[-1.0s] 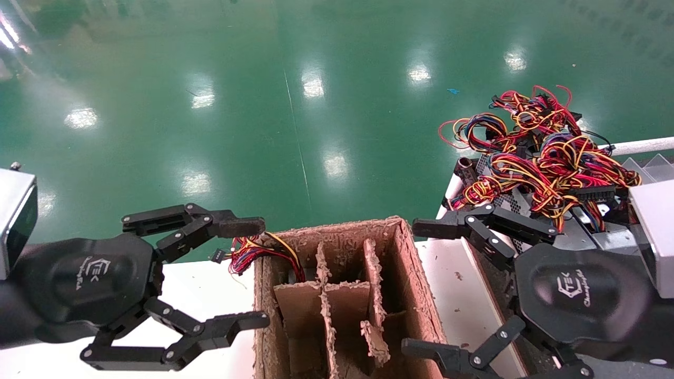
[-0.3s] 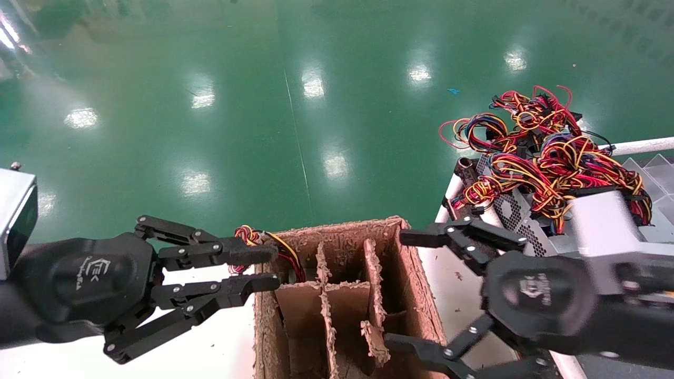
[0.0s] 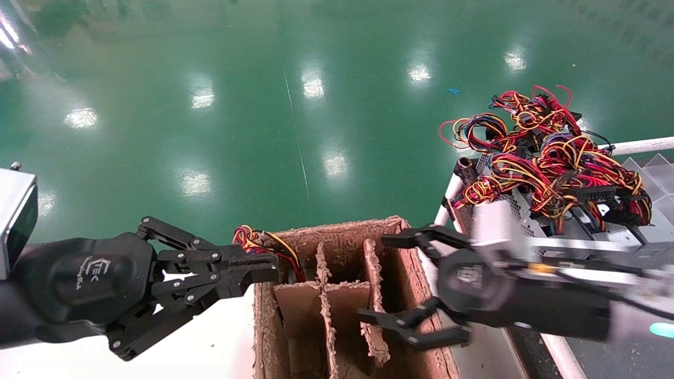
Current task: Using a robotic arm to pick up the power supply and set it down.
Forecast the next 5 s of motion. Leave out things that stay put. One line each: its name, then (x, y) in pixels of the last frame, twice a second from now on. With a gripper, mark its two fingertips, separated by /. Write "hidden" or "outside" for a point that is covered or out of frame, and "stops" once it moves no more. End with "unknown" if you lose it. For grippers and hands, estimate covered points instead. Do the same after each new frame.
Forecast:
grey power supply with coloured cables: (284, 270) (284, 270) (284, 270) (284, 270) (286, 263) (331, 242) (386, 219) (448, 210) (542, 262) (635, 314) (612, 308)
robot's left gripper: (279, 277)/(278, 259) (279, 271)/(279, 264) (279, 283)/(277, 253) (272, 311)/(268, 232) (262, 330)/(258, 220) stops
robot's right gripper: (369, 314)/(383, 255) (306, 288)/(326, 242) (259, 285)/(280, 242) (244, 275)/(261, 244) (251, 261)/(259, 248) (282, 210)/(286, 204) (351, 128)/(355, 122) (493, 100)/(496, 92) outside outside outside

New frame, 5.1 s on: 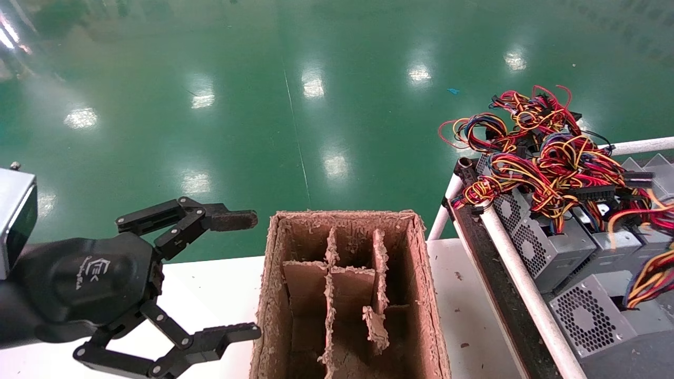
grey power supply with coloured cables: (609, 307) (593, 284) (578, 286) stops
robot's right gripper: outside (658, 213)/(661, 206) (648, 204)/(655, 191) (606, 216)/(619, 184) (549, 253)/(562, 199) (499, 289)/(506, 218) (449, 328)/(453, 243) (422, 355)/(424, 259) (425, 352)/(426, 258) stops

